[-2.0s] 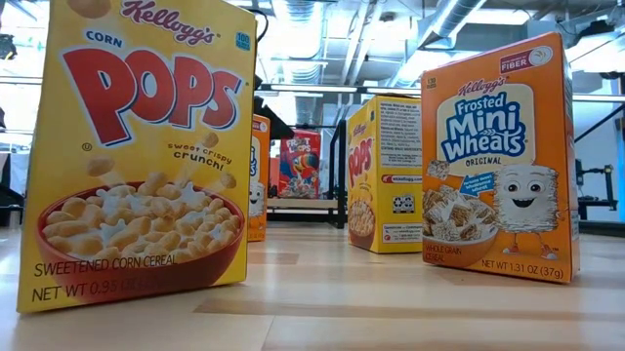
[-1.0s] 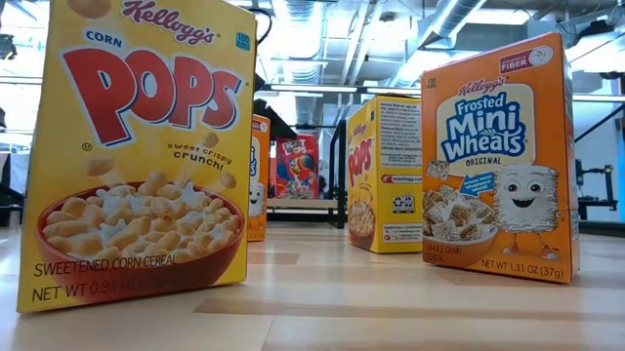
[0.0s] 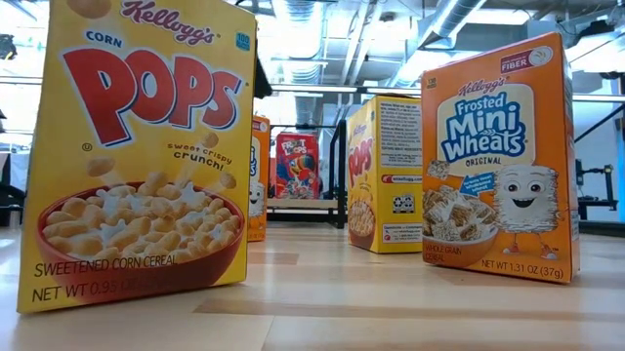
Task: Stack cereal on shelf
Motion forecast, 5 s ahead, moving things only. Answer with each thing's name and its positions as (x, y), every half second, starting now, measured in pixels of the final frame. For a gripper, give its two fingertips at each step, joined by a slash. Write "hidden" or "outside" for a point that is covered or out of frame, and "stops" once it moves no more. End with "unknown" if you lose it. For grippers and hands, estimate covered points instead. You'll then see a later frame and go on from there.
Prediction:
black robot gripper: (244, 102)/(270, 95) outside (252, 160)/(268, 156) (254, 159)/(270, 154) (256, 158)/(273, 151) (259, 157)/(277, 149) (262, 156)/(282, 148) (264, 158)/(282, 150) (262, 159)/(280, 151) (262, 159)/(279, 151) (274, 161)/(286, 155)

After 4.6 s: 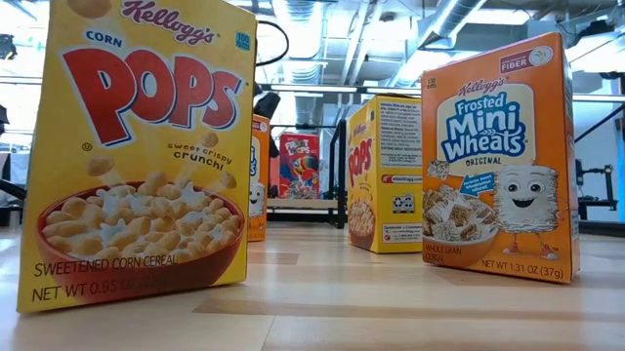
black robot gripper: (262, 159)/(279, 151) (276, 162)/(287, 155) (287, 164)/(292, 159) (284, 166)/(290, 161) (282, 166)/(288, 161) (286, 160)/(292, 155) (292, 151)/(299, 146) outside outside outside outside

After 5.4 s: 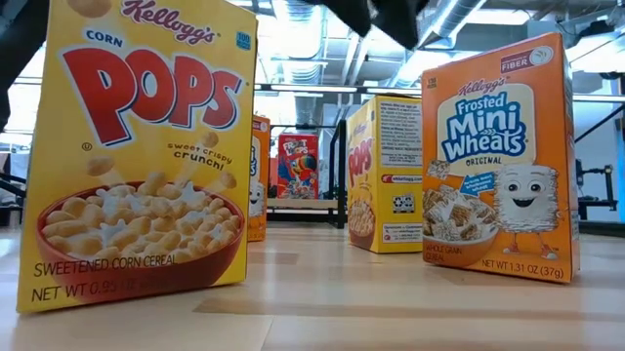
yellow Corn Pops box: (387, 174) (387, 174) (387, 174) (390, 174) (389, 161) (372, 101) (287, 61) (239, 86) hidden hidden hidden
black robot gripper: (364, 37)/(412, 50) (364, 84)/(418, 85) (361, 116)/(416, 111) (365, 124)/(407, 116) (370, 114)/(394, 105) (363, 59)/(377, 52) (285, 20)/(292, 18) outside outside outside outside

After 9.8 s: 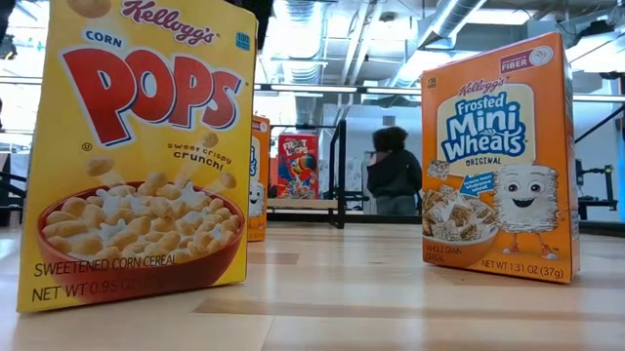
black robot gripper: outside (190, 83)/(246, 80) (190, 86)/(246, 83) (190, 87)/(248, 84) (192, 91)/(249, 87) (196, 117)/(251, 113) (199, 128)/(248, 123) (205, 133)/(244, 128) (218, 135)/(239, 130) stops

